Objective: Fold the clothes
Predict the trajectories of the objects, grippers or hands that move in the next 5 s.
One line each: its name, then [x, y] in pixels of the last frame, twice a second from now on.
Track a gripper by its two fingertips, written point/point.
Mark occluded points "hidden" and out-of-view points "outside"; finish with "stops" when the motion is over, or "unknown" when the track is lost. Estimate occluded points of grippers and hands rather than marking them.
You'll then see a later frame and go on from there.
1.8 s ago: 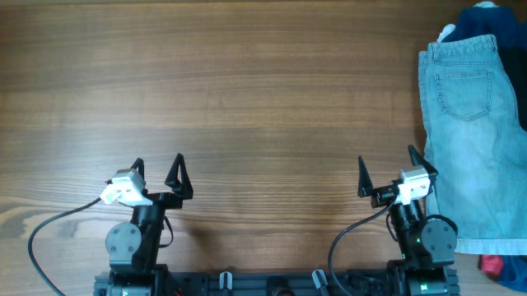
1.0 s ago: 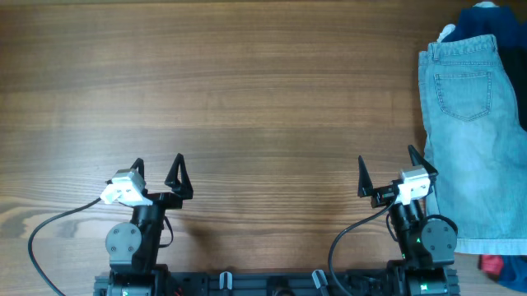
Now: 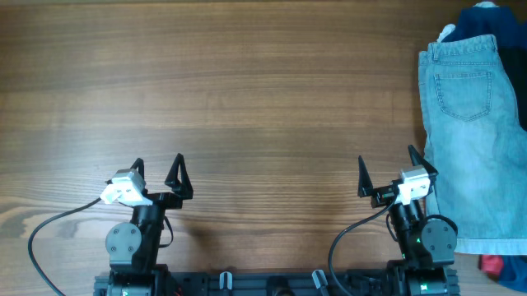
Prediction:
robot's right gripper: [361, 157]/[407, 146] [361, 157]/[407, 146] [361, 157]/[407, 146] [361, 157]/[407, 146] [361, 157]/[407, 146] [361, 157]/[407, 146] [361, 157]/[407, 146] [361, 157]/[407, 146] [352, 162]/[397, 146] [318, 231]/[339, 183] [348, 93]/[392, 57]

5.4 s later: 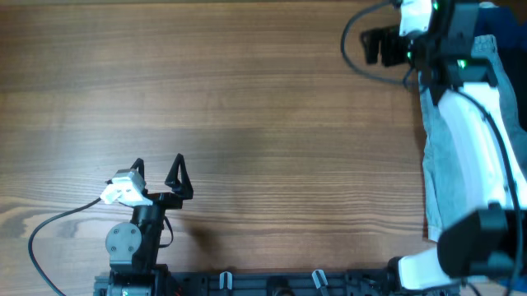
light blue denim shorts: [477, 150] [477, 150] [477, 150] [477, 150] [477, 150] [463, 143] [391, 128] [285, 122] [263, 130] [254, 133] [257, 130]
robot's right gripper: [367, 32]/[411, 22] [408, 51]/[449, 45] [412, 66]/[451, 61] [414, 65]/[453, 61] [432, 67]/[435, 66] [442, 48]/[444, 48] [314, 42]/[316, 42] [179, 104]/[182, 103] [190, 106]/[220, 93] [328, 114]/[335, 115] [345, 122]/[346, 122]

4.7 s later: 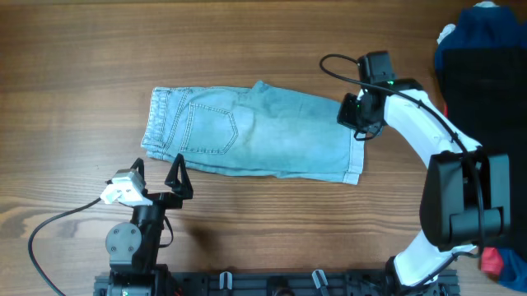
light blue denim shorts: [254, 133] [259, 128] [267, 124] [278, 123] [288, 123] [288, 123] [288, 123] [288, 123] [293, 123] [268, 121] [238, 111]
robot's left gripper: [143, 159]/[180, 155] [143, 159]/[180, 155] [143, 159]/[180, 155] [143, 159]/[180, 155] [143, 159]/[180, 155] [155, 150]/[193, 157] [168, 112]/[206, 111] [181, 121]/[213, 116] [194, 123]/[218, 120] [203, 129]/[204, 129] [144, 113]/[145, 113]
robot's right gripper: [347, 122]/[348, 122] [344, 122]/[344, 122] [366, 102]/[370, 103] [362, 82]/[391, 94] [360, 104]/[395, 125] [355, 117]/[389, 137] [356, 119]/[391, 136] [355, 121]/[391, 136] [355, 122]/[391, 137] [355, 122]/[391, 137] [334, 120]/[355, 127]

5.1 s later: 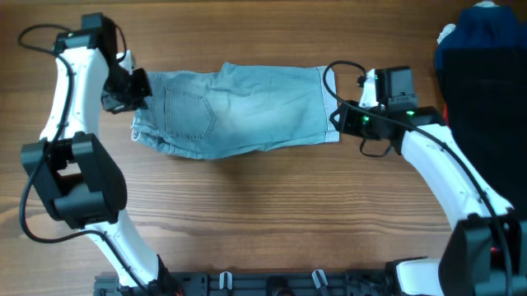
light blue denim shorts: [236, 109] [242, 108] [232, 111] [228, 121] [238, 126] [255, 128] [267, 133] [274, 136] [281, 138] [281, 138] [278, 136]
robot's left gripper: [146, 108]/[147, 108] [160, 95]/[161, 94] [147, 96]/[148, 96] [145, 94]/[146, 94] [156, 104]/[156, 104] [220, 102]/[221, 102] [268, 106]/[269, 106] [286, 113]/[287, 113] [293, 117]/[294, 117] [274, 107]/[274, 107] [243, 101]/[244, 101]
robot's right gripper: [332, 117]/[345, 120] [318, 123]/[318, 123] [321, 139]/[321, 139] [319, 160]/[325, 163] [343, 136]/[363, 146] [358, 124]/[385, 142] [364, 130]/[390, 148] [362, 131]/[389, 148] [359, 147]/[365, 151] [330, 144]/[336, 147] [326, 139]/[334, 143]

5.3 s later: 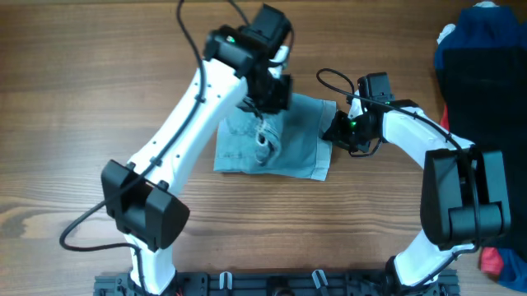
light blue denim shorts: [276, 135] [280, 137] [287, 136] [287, 136] [287, 135] [290, 137] [293, 140] [296, 142] [297, 143] [297, 143] [260, 119]
robot's left gripper: [279, 111]/[280, 111] [291, 122]/[296, 123] [296, 112]/[305, 113] [255, 103]/[255, 103] [250, 122]/[250, 122] [219, 112]/[219, 112] [257, 140]/[257, 140] [226, 157]/[226, 157] [221, 133]/[253, 126] [228, 136]/[257, 130] [260, 135]/[260, 135]
robot's right gripper: [325, 138]/[333, 142] [327, 143]/[349, 152] [350, 129]/[379, 142] [322, 116]/[323, 116] [311, 121]/[312, 122] [323, 122]/[324, 123] [308, 167]/[308, 167] [327, 171]/[327, 171] [319, 141]/[354, 151] stops

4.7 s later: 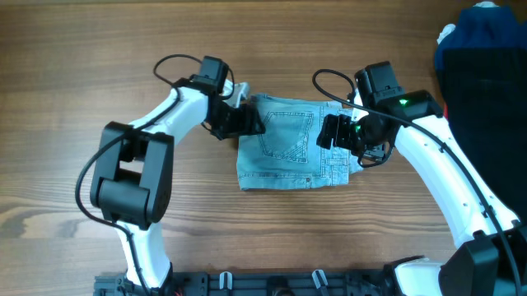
light blue denim shorts: [297, 143] [234, 103] [184, 82] [146, 76] [169, 52] [156, 58] [116, 81] [95, 78] [105, 53] [103, 48] [102, 49]
robot's left gripper: [244, 134]/[263, 132] [245, 115]/[246, 114] [104, 126]/[104, 126] [132, 108]/[132, 108] [159, 82]/[159, 81] [157, 88]/[157, 88] [86, 132]/[85, 132] [100, 106]/[100, 106] [105, 88]/[105, 87] [95, 87]/[95, 78] [98, 99]/[99, 65]

